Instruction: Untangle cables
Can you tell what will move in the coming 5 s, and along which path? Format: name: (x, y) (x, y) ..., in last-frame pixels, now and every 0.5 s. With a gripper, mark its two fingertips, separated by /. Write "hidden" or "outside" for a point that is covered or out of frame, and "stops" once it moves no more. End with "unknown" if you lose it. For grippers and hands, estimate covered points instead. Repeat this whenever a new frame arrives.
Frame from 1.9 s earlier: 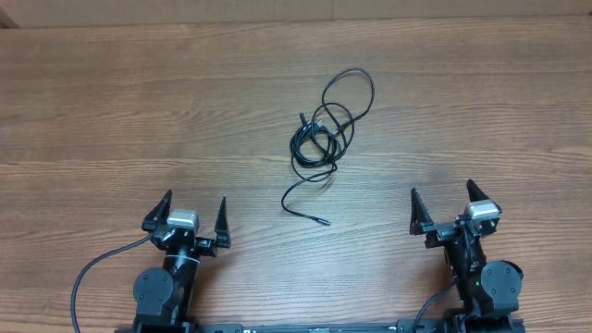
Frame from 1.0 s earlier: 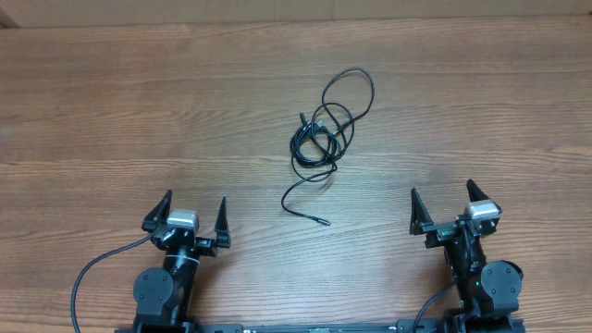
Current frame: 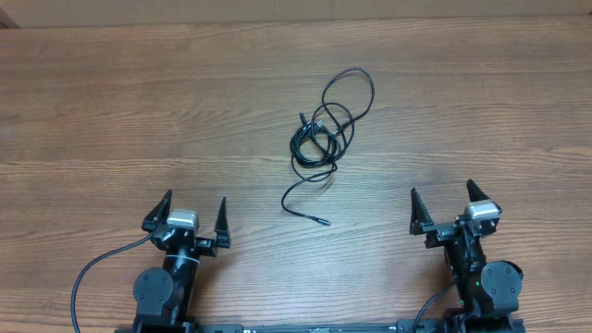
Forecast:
black cable with slim silver plug: (314, 164) (314, 164) (314, 164) (314, 164) (314, 164) (314, 164) (314, 164) (314, 164) (312, 156) (302, 132) (307, 128)
black cable with white USB tip: (335, 121) (335, 121) (335, 121) (335, 121) (335, 121) (335, 121) (335, 121) (335, 121) (334, 115) (331, 95) (325, 101)
black cable with dark plugs: (319, 142) (319, 142) (319, 142) (319, 142) (319, 142) (319, 142) (319, 142) (319, 142) (318, 133) (309, 102) (308, 109)
robot's left gripper: (173, 192)/(223, 199) (173, 192)/(223, 199) (175, 198)/(223, 202) (176, 194)/(224, 195) (189, 174)/(235, 171) (212, 128)/(253, 122) (269, 135)/(304, 136) (286, 155)/(300, 157) (298, 129)/(298, 129) (308, 67)/(308, 67) (320, 43)/(320, 43)
robot's right gripper: (416, 190)/(466, 182) (416, 190)/(466, 182) (420, 193)/(466, 192) (420, 180)/(467, 181) (412, 161)/(459, 167) (412, 150)/(459, 157) (412, 151)/(459, 157) (412, 151)/(459, 157) (402, 140)/(446, 145) (363, 137)/(400, 136) (341, 127)/(373, 127)

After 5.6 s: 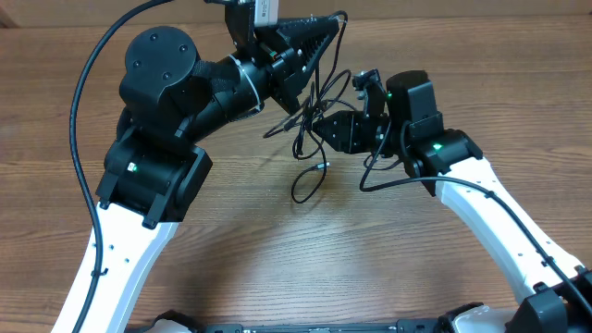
black cable with slim silver plug: (314, 123) (321, 118) (314, 106) (306, 113) (298, 124) (251, 119) (247, 149) stops
black cable with white USB tip: (318, 108) (324, 118) (322, 107) (328, 112) (337, 122) (355, 107) (347, 110) (346, 114) stops
black cable with dark plugs: (307, 117) (316, 122) (312, 113) (318, 115) (328, 118) (303, 130) (302, 127) (302, 130) (302, 131) stops
robot's left gripper: (335, 25)/(335, 25) (315, 23)/(315, 23) outside outside (217, 36)/(217, 36) (101, 37)/(101, 37) (161, 75)/(195, 61) (252, 98)/(286, 93) (302, 107)/(327, 106) (302, 115)/(322, 114) (306, 129)/(324, 130)
robot's right gripper: (317, 127)/(329, 126) (351, 133)/(354, 133) (325, 130)/(352, 136) (323, 130)/(338, 134) (377, 147)/(377, 147) (438, 98)/(438, 98) (410, 81)/(410, 81) (406, 94)/(406, 94) stops

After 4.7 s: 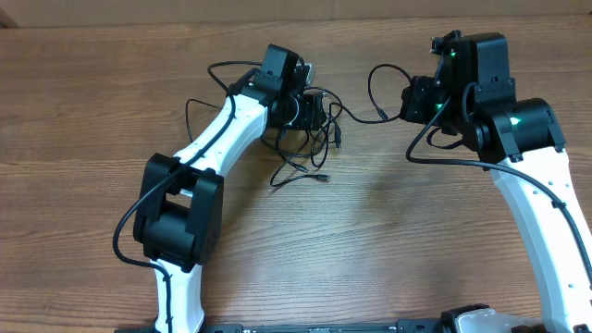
black cable with slim silver plug: (245, 147) (247, 147) (252, 142) (259, 140) (265, 144) (277, 148) (284, 152) (283, 151) (279, 149) (273, 146) (281, 149)
black cable with white USB tip: (346, 115) (348, 115) (348, 111) (334, 105) (314, 107) (330, 117) (342, 125) (338, 130) (338, 128) (336, 129) (349, 130)
black cable with dark plugs: (304, 132) (308, 135) (302, 129) (292, 124) (290, 126) (305, 123) (313, 117) (314, 113) (312, 113) (311, 115) (326, 121)
robot's left gripper: (305, 118)/(325, 118) (306, 126)/(324, 127) (314, 128)/(315, 128) (275, 80)/(275, 80) (276, 88)/(276, 88) (319, 84)/(319, 84) (334, 88)/(334, 88) (309, 83)/(309, 83) (274, 90)/(274, 90) (320, 71)/(320, 71) (331, 71)/(331, 71)
robot's right gripper: (406, 96)/(406, 96) (406, 96)/(406, 96) (418, 103)/(418, 103) (448, 122)/(448, 122) (367, 97)/(403, 99) (341, 105)/(362, 97) (329, 97)/(335, 93) (345, 98)/(345, 98) (356, 82)/(356, 82) (375, 89)/(379, 89) (355, 97)/(364, 95)

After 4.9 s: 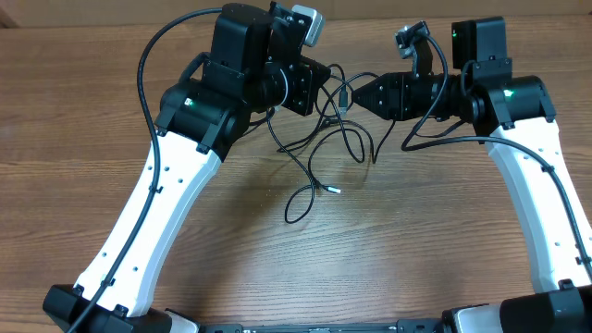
black cable with slim silver plug: (281, 148) (282, 151) (281, 153) (282, 156) (279, 164) (276, 166) (276, 166) (276, 166) (276, 166) (276, 164) (272, 161)
black cable with white USB tip: (347, 130) (356, 133) (361, 137) (360, 140) (354, 152) (362, 174) (363, 176) (363, 176) (363, 176) (356, 169) (351, 164)
black cable with dark plugs: (324, 121) (331, 121) (336, 125) (338, 127) (336, 143) (348, 164) (349, 166) (349, 166) (349, 166) (348, 156) (347, 151)
robot's left gripper: (328, 72)/(328, 72) (348, 70)/(348, 70) (326, 73)/(326, 73) (308, 72)/(308, 72) (298, 85)/(314, 88) (302, 94)/(315, 96) (298, 108)/(322, 112) (333, 148)/(355, 160) (335, 169)/(346, 176) (333, 148)/(333, 148) (332, 141)/(332, 141)
robot's right gripper: (355, 97)/(365, 95) (357, 97)/(360, 96) (365, 101)/(365, 101) (377, 94)/(377, 94) (350, 96)/(350, 96) (349, 97)/(349, 97) (402, 132)/(420, 132) (398, 158)/(421, 161) (392, 157)/(414, 160) (382, 159)/(401, 161) (385, 160)/(386, 160)

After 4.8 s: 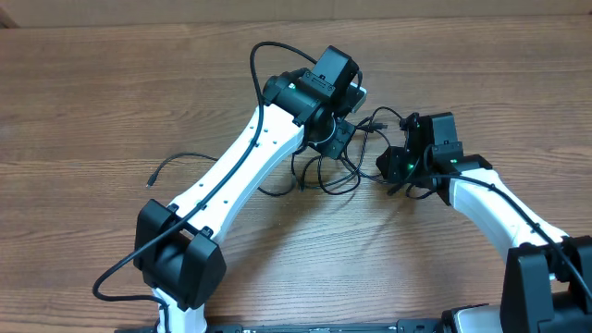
black cable with slim silver plug: (276, 162) (265, 159) (265, 117) (253, 128) (275, 122) (296, 117) stops
black cable with white USB tip: (352, 166) (347, 161) (393, 95) (462, 102) (499, 126) (536, 150) stops
black cable with dark plugs: (349, 153) (343, 147) (360, 142) (363, 148) (363, 150) (364, 152) (364, 152) (364, 152) (362, 152) stops
robot's left gripper: (333, 141)/(333, 141) (302, 119)/(302, 119) (211, 91)/(211, 91) (203, 88)/(203, 88) (247, 95)/(248, 95) (273, 104)/(273, 104) (272, 106)/(272, 106) (275, 103)/(276, 103) (252, 96)/(252, 96) (248, 98)/(248, 98) (247, 102)/(247, 102)
robot's right gripper: (380, 162)/(390, 163) (398, 160)/(398, 160) (507, 64)/(507, 64) outside outside outside outside (510, 76)/(549, 104) (394, 109)/(430, 128) (337, 139)/(364, 159) (331, 135)/(349, 153)

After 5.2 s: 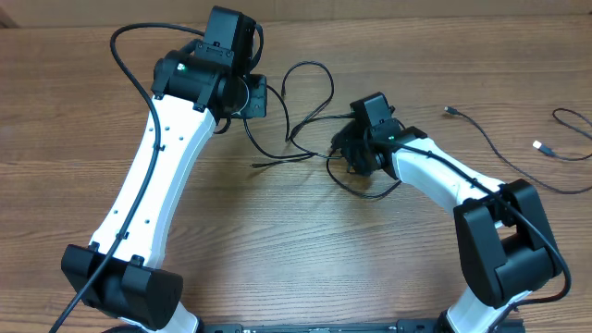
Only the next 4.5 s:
black cable with slim silver plug: (292, 116) (290, 114) (293, 113) (287, 107) (289, 106) (303, 101) (303, 139) (302, 149) stops
black cable with dark plugs: (359, 154) (354, 150) (391, 119) (501, 70) (542, 108) (539, 119) stops
robot's left gripper: (247, 102)/(247, 102) (247, 102)/(247, 102) (247, 104)/(247, 104) (247, 101)/(247, 101) (247, 101)/(247, 101) (280, 84)/(280, 84) (256, 90)/(269, 90) (177, 97)/(202, 88) (174, 99)/(201, 88) (175, 102)/(202, 91)
robot's right gripper: (337, 141)/(349, 155) (342, 142)/(342, 142) (401, 72)/(401, 72) (527, 15)/(527, 15) outside (565, 70)/(587, 90) (438, 73)/(478, 89) (342, 120)/(381, 127) (288, 141)/(320, 167) (291, 137)/(312, 164)

